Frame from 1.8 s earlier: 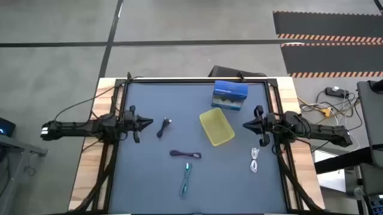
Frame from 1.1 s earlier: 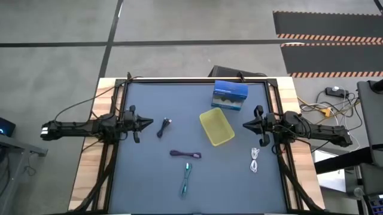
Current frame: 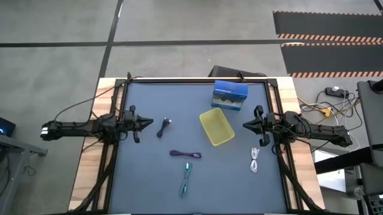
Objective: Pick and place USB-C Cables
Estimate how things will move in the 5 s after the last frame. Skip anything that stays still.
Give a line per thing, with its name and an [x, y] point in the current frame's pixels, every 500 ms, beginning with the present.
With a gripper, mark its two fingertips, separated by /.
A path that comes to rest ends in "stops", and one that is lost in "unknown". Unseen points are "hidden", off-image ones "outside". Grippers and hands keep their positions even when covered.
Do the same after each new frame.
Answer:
robot's left gripper: [153, 122]/[153, 122] [153, 122]/[153, 122] [153, 122]/[153, 122] [153, 122]/[153, 122] [152, 118]/[152, 118] [151, 114]/[151, 115] [153, 112]/[153, 112] [166, 115]/[166, 115] [180, 124]/[180, 124] [166, 130]/[166, 130] [162, 128]/[162, 128]

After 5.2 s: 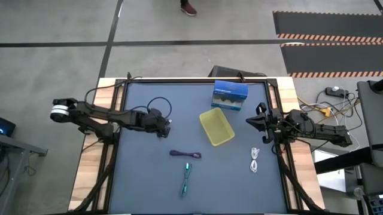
purple coiled cable: [185, 154] [185, 154] [185, 154] [185, 154] [185, 154] [185, 154] [185, 154] [185, 152] [186, 149] [189, 146] [194, 141]
robot's left gripper: [162, 126]/[162, 126] [161, 124]/[166, 127] [161, 123]/[167, 126] [162, 122]/[167, 124] [165, 125]/[169, 129] [178, 143]/[178, 150] [184, 149]/[184, 156] [182, 151]/[183, 154] [182, 152]/[182, 153] [187, 147]/[187, 147] [191, 144]/[191, 144]

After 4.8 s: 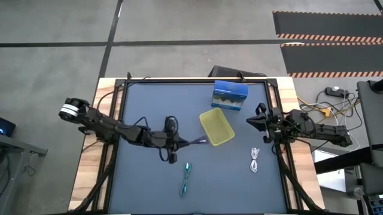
purple coiled cable: [192, 142] [196, 140] [203, 136] [214, 136] [220, 131] [219, 125] [215, 128] stops
robot's left gripper: [189, 144]/[189, 145] [193, 142]/[193, 143] [198, 134]/[197, 135] [210, 133]/[209, 134] [216, 123]/[216, 124] [217, 121]/[216, 122] [217, 117]/[216, 120] [198, 136]/[197, 139] [181, 133]/[182, 135] [179, 126]/[180, 128] [174, 122]/[176, 124]
robot's right gripper: [246, 121]/[246, 121] [256, 125]/[256, 125] [263, 124]/[263, 124] [264, 124]/[264, 123] [263, 123]/[263, 123] [262, 124]/[262, 124] [260, 125]/[260, 124] [257, 124]/[256, 123] stops

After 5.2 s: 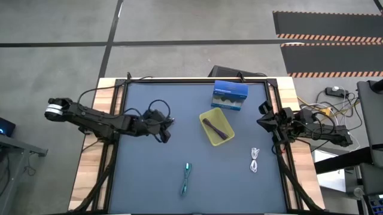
robot's left gripper: [169, 122]/[170, 124] [161, 119]/[163, 120] [163, 118]/[164, 119] [169, 116]/[171, 117] [169, 116]/[171, 117] [170, 115]/[172, 117] [171, 115]/[172, 116] [172, 113]/[173, 115] [172, 111]/[174, 113] [172, 110]/[174, 112] [172, 98]/[174, 101]
robot's right gripper: [257, 121]/[256, 121] [256, 121]/[256, 121] [255, 120]/[255, 120] [245, 125]/[245, 125] [233, 143]/[233, 143] [249, 152]/[249, 152] [248, 152]/[248, 152] [248, 154]/[249, 154] [252, 162]/[254, 161] [249, 165]/[256, 161] [249, 165]/[254, 162]

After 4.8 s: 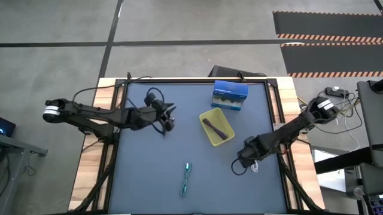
white coiled cable: [254, 160] [254, 160] [252, 159] [246, 154] [235, 143] [225, 129] [220, 122] stops
robot's left gripper: [174, 104]/[175, 106] [168, 99]/[169, 101] stops
robot's right gripper: [249, 165]/[255, 161] [249, 165]/[251, 164] [249, 165]/[250, 164] [243, 155]/[244, 155] [231, 145]/[232, 145] [223, 128]/[223, 128] [216, 124]/[217, 124] [213, 126]/[213, 126] [213, 126]/[213, 125] [212, 126]/[214, 123] [213, 126]/[216, 122]

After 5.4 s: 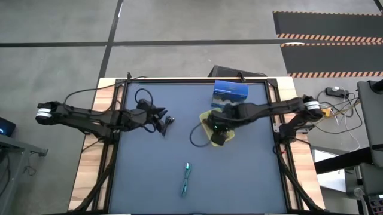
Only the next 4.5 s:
robot's left gripper: [165, 108]/[167, 110] [163, 116]/[165, 117] [169, 119]/[171, 120] [163, 123]/[165, 124] [165, 124]/[167, 126] [164, 125]/[169, 128] [164, 125]/[170, 128] [164, 125]/[169, 128] [166, 126]/[166, 126] [172, 119]/[172, 120]
robot's right gripper: [215, 128]/[217, 125] [209, 135]/[209, 133] stops

